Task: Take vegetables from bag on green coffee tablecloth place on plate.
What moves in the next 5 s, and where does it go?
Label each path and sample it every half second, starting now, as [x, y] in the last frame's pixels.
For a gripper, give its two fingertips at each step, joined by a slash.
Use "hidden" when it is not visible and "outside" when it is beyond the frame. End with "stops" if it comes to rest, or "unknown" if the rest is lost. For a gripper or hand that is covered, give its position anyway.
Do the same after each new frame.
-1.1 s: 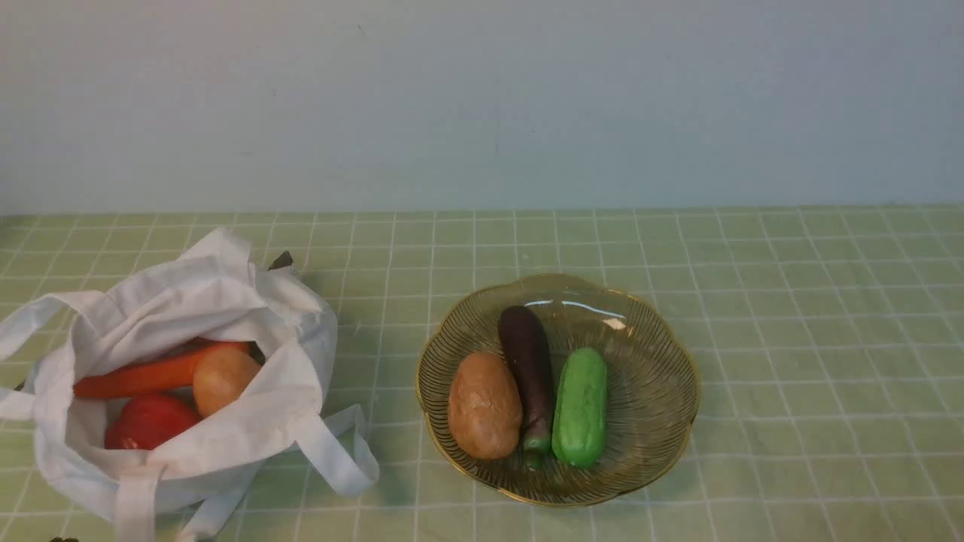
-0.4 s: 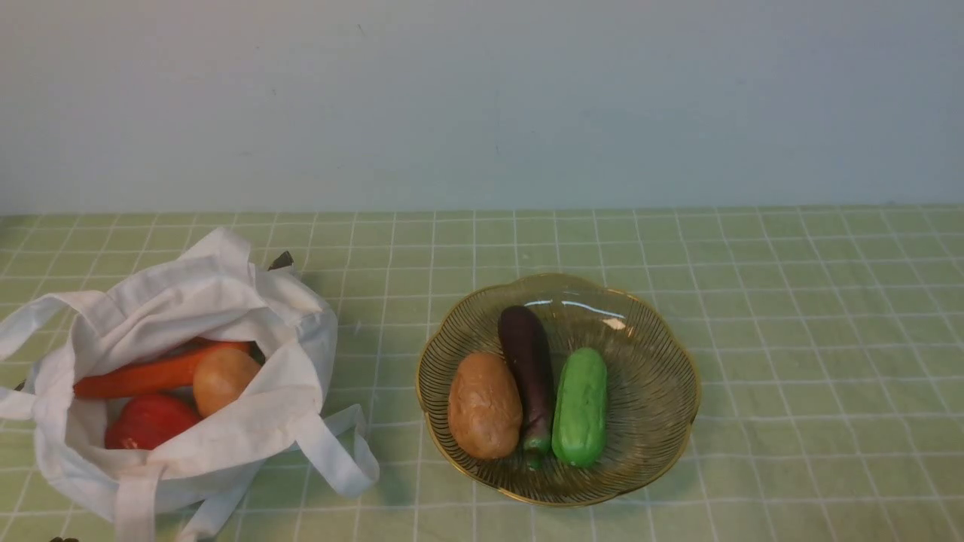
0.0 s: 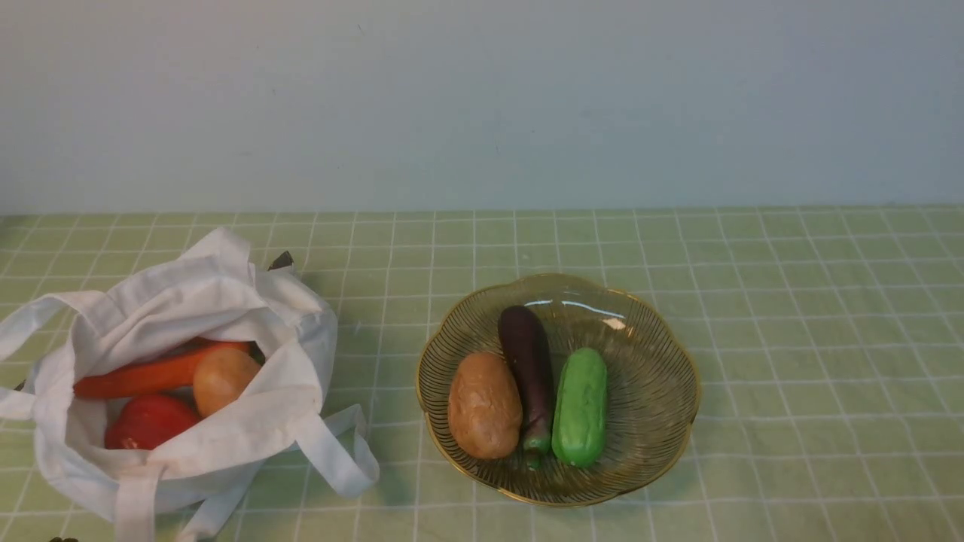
brown potato: [227, 385] [227, 385] [227, 385] [227, 385] [227, 385] [226, 385] [226, 380] [315, 367] [569, 276] [564, 320] [569, 334]
green cucumber: [580, 406] [580, 406] [580, 406] [580, 406] [580, 406] [580, 406] [580, 406] [580, 406] [581, 406] [589, 406] [610, 413]
robot's left gripper: outside [59, 518]/[59, 518] outside [146, 379]/[146, 379] [187, 361]/[200, 363] [189, 361]/[249, 370] [183, 343]/[231, 350] [239, 337]/[292, 354] [534, 245]/[583, 265] [530, 288]/[597, 315] [468, 210]/[479, 215]

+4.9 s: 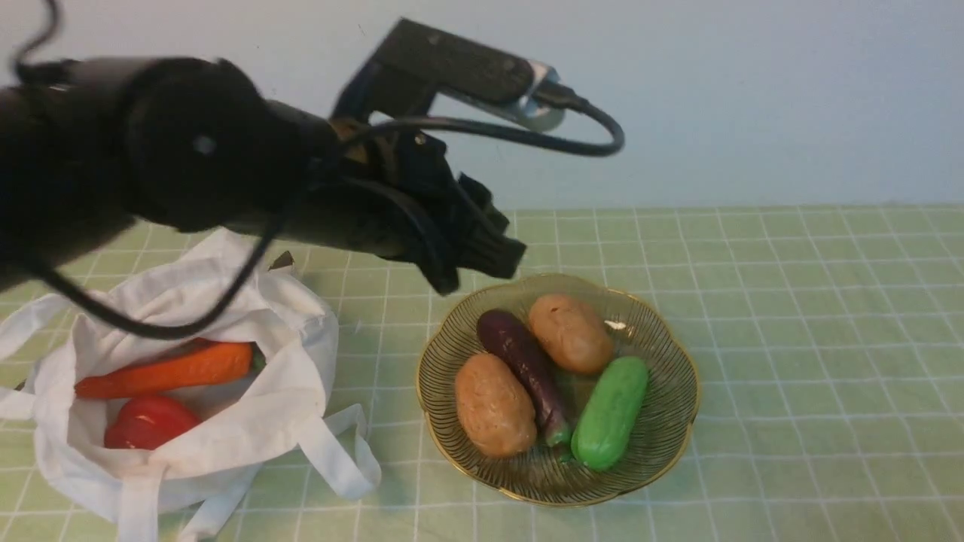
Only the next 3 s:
robot's left gripper: [477, 222]/[498, 233] [310, 75]/[310, 75] [35, 93]/[35, 93] [50, 497]/[50, 497] outside stops

